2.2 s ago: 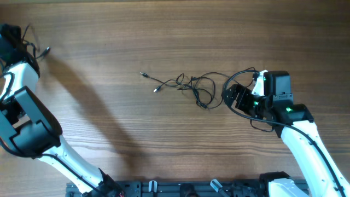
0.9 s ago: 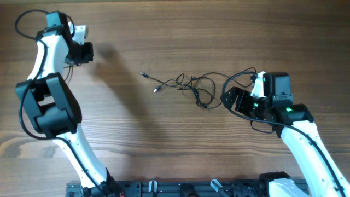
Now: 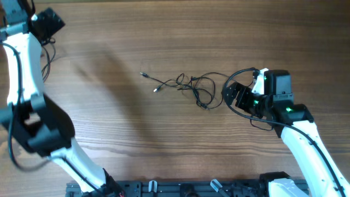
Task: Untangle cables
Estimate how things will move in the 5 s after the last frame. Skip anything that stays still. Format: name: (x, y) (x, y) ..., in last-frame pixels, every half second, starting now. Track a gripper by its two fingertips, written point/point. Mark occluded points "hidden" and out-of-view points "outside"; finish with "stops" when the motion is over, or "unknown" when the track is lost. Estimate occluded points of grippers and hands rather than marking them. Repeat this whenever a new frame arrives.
short thin black cable: (187, 88) (187, 88) (187, 88) (187, 88) (187, 88) (188, 87) (189, 85) (185, 82) (183, 80) (192, 81) (204, 71)
long thin black cable: (211, 86) (211, 86) (211, 86) (211, 86) (211, 86) (211, 86) (212, 85) (207, 83) (199, 81) (197, 79) (200, 65)
robot's left gripper: (36, 39)/(57, 23) (127, 59)/(152, 51) (180, 68)/(205, 77) (176, 66)/(201, 75) (180, 75)/(195, 81) (188, 84)/(188, 84) (186, 71)/(186, 71) (188, 64)/(188, 64) (193, 59)/(193, 59) (200, 61)/(200, 61) (156, 38)/(156, 38)
robot's right gripper: (223, 91)/(243, 101) (241, 94)/(258, 111) (241, 98)/(258, 116) (241, 98)/(258, 116) (241, 98)/(258, 116) (241, 97)/(258, 116) (247, 90)/(256, 114) (236, 102)/(249, 124) (205, 87)/(224, 98) (190, 82)/(206, 89) (248, 82)/(259, 103)

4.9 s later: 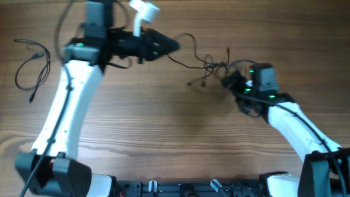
short thin black cable: (203, 67) (208, 86) (212, 106) (214, 110) (214, 110) (226, 111) (240, 112) (251, 113) (247, 112) (237, 105) (220, 91)
long thin black cable: (200, 61) (202, 79) (205, 98) (207, 103) (209, 104) (204, 100) (197, 94) (195, 92) (211, 99) (204, 95) (185, 86)
robot's left gripper: (177, 45)/(177, 45) (168, 42)/(168, 42) (170, 64)/(185, 68) (180, 98)/(198, 99) (176, 100)/(195, 98) (181, 102)/(191, 100) (128, 69)/(128, 69) (127, 71)/(145, 54) (209, 90)/(221, 79) (227, 89)/(227, 89) (173, 48)/(173, 48)
robot's right gripper: (225, 80)/(239, 99) (237, 83)/(250, 98) (234, 88)/(249, 100) (225, 99)/(243, 110) (213, 96)/(224, 106) (210, 98)/(216, 104) (277, 100)/(277, 100) (281, 111)/(282, 111) (274, 111)/(274, 111) (260, 115)/(260, 115) (241, 96)/(242, 96)

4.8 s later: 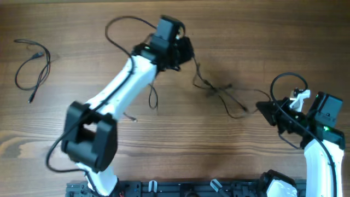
short thin black cable: (227, 96) (211, 85) (240, 105) (244, 112) (244, 112) (230, 105) (214, 97) (202, 95) (191, 93) (193, 98) (196, 102)
long thin black cable: (194, 90) (172, 79) (195, 84) (197, 86) (197, 86) (189, 82) (178, 78) (166, 77) (154, 76) (157, 82) (161, 88)
robot's left gripper: (195, 55)/(195, 55) (138, 38)/(138, 38) (96, 39)/(96, 39) (189, 78)/(203, 81) (218, 94)/(220, 96) (201, 69)/(201, 69) (202, 68)/(202, 68) (170, 47)/(170, 47) (163, 49)/(163, 49) (170, 76)/(170, 76) (184, 86)/(184, 86)
robot's right gripper: (257, 104)/(258, 104) (255, 106)/(255, 106) (295, 128)/(295, 128) (265, 103)/(277, 120) (264, 104)/(277, 122) (234, 98)/(247, 104) (221, 88)/(228, 88) (226, 87)/(230, 91) (213, 97)/(214, 97) (215, 94)/(215, 94) (218, 93)/(218, 93)

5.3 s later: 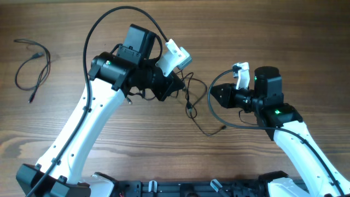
short thin black cable: (196, 102) (196, 105) (196, 107) (194, 116) (187, 107) (187, 106) (189, 109) (189, 109) (191, 114) (186, 112) (161, 101)
long thin black cable: (161, 88) (164, 88) (166, 89) (208, 77) (225, 83) (225, 87) (221, 90) (221, 92) (223, 92) (224, 93) (227, 96)
robot's left gripper: (183, 86)/(183, 86) (189, 89)/(189, 89) (192, 90)/(192, 90) (187, 104)/(187, 104) (155, 69)/(155, 69) (184, 93)/(184, 93) (182, 88)/(182, 88) (178, 87)/(178, 87) (178, 104)/(204, 104) (185, 115)/(187, 116) (161, 92)/(161, 92)
robot's right gripper: (210, 89)/(212, 89) (204, 81)/(213, 83) (191, 78)/(192, 82) (235, 55)/(235, 55) (253, 76)/(253, 76) (240, 81)/(245, 95) (244, 77)/(252, 86) (245, 81)/(255, 90) (245, 86)/(257, 96) (248, 87)/(263, 100) (253, 87)/(269, 101)

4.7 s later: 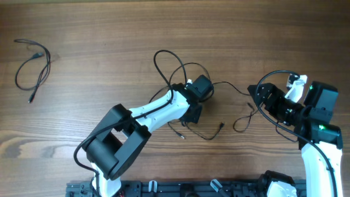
short thin black cable: (185, 112) (145, 93) (96, 41) (87, 38) (84, 37) stops
long thin black cable: (225, 94) (229, 97) (229, 97) (229, 97) (229, 97) (229, 97) (229, 99) (226, 99) (222, 99) (178, 88) (130, 89)
robot's left gripper: (186, 116)/(186, 116) (126, 54)/(126, 54) outside (90, 27)/(100, 25) (154, 43)/(177, 45) (216, 93)/(232, 112) (222, 105)/(236, 126) (224, 118)/(244, 133) (215, 96)/(215, 96) (161, 58)/(161, 58) (109, 60)/(109, 60)
robot's right gripper: (249, 87)/(264, 100) (255, 87)/(272, 101) (255, 88)/(270, 104) (253, 88)/(267, 106) (259, 95)/(272, 116) (279, 110)/(288, 135) (276, 113)/(287, 137) (276, 108)/(286, 131) (276, 108)/(285, 132) (245, 87)/(258, 98) (244, 87)/(257, 100)

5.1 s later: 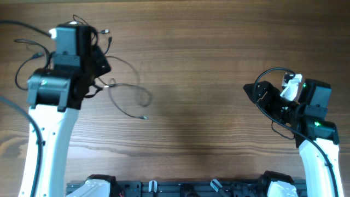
long thin black cable: (121, 90) (104, 96) (97, 97) (89, 99) stops
robot's left gripper: (94, 60)/(94, 60) (71, 67)/(71, 67) (51, 95)/(55, 84) (80, 63)/(105, 49) (77, 116)/(107, 105) (75, 135)/(106, 125) (69, 164)/(103, 159) (69, 172)/(102, 168) (64, 178)/(98, 170) (48, 168)/(84, 161) (76, 118)/(97, 108)
robot's right gripper: (245, 86)/(259, 100) (252, 86)/(268, 101) stops

